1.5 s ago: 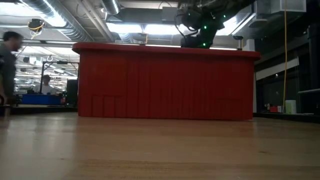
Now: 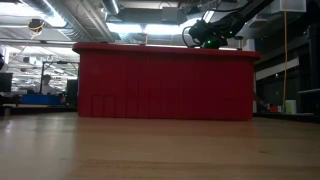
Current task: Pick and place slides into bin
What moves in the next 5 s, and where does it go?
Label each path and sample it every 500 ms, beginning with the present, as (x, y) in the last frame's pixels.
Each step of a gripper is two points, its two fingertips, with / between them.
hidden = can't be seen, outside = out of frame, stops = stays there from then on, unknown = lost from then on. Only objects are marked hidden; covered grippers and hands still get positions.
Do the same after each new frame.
robot's right gripper: (193, 72)/(193, 71) (193, 74)/(193, 74) (192, 79)/(192, 78) (192, 82)/(192, 81) (193, 86)/(193, 83) (195, 86)/(195, 84) (194, 85)/(194, 83) (198, 86)/(198, 84) (192, 68)/(192, 66) (181, 40)/(181, 40) (167, 13)/(167, 13)

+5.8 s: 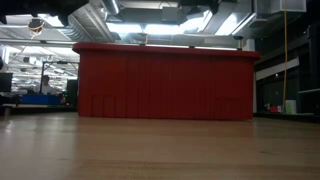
robot's left gripper: (89, 1)/(89, 1) (85, 13)/(85, 13) (87, 23)/(87, 23) (86, 26)/(86, 26) (86, 29)/(86, 29) (87, 29)/(87, 29) (88, 34)/(88, 34) stops
robot's right gripper: outside outside outside outside outside outside outside outside (256, 4)/(255, 5) (255, 7)/(254, 9) (255, 1)/(254, 2)

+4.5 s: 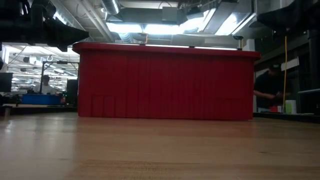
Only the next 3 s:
robot's right gripper: (255, 7)/(254, 9) (255, 1)/(254, 2) (259, 10)/(257, 12) (261, 8)/(259, 10) stops

